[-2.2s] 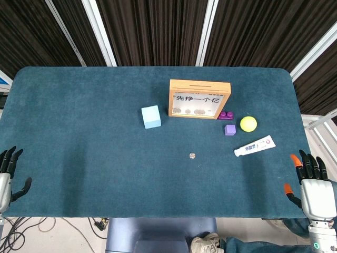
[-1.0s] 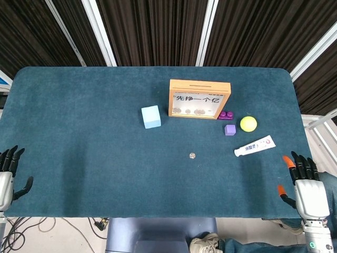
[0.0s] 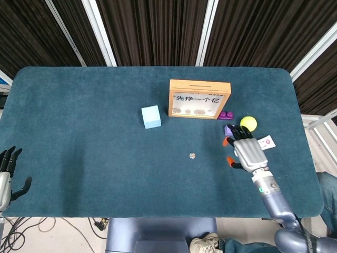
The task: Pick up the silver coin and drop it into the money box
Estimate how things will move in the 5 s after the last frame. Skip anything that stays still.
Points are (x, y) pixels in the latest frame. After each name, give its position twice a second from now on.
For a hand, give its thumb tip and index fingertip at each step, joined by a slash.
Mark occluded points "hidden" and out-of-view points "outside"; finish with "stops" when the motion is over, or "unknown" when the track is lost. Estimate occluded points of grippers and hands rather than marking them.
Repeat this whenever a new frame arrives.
right robot hand: (229, 158)/(224, 144) (214, 159)/(211, 148) (205, 161)/(201, 151) (200, 162)/(196, 152) (196, 162)/(193, 153) (196, 162)/(193, 153) (195, 163)/(192, 154) (195, 163)/(192, 155) (194, 162)/(191, 156) (192, 160)/(191, 156) (191, 160)/(191, 158)

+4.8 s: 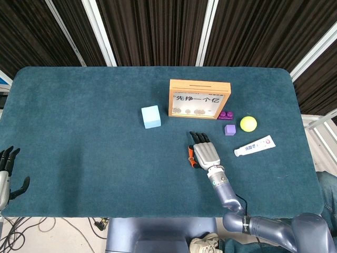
silver coin: (191, 159) (192, 159) (196, 156) (229, 129) (232, 101) (226, 85) (218, 79) (211, 83) (208, 83) stops
right robot hand: (191, 160)/(191, 157) (192, 160)/(193, 158) (196, 157)/(197, 154) (229, 132)/(231, 128) (232, 103)/(234, 100) (226, 87)/(228, 84) (218, 80)/(219, 78) (211, 84)/(213, 82) (208, 84)/(209, 81) stops

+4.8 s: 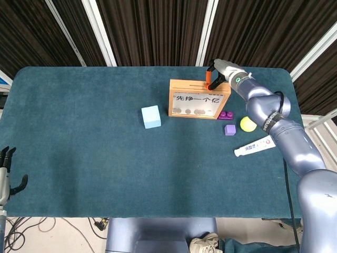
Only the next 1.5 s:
silver coin: (207, 84) (206, 85) (196, 106) (193, 112)
right robot hand: (207, 86)/(208, 83) (207, 86)/(207, 83) (208, 85)/(206, 83) (209, 72)/(205, 54)

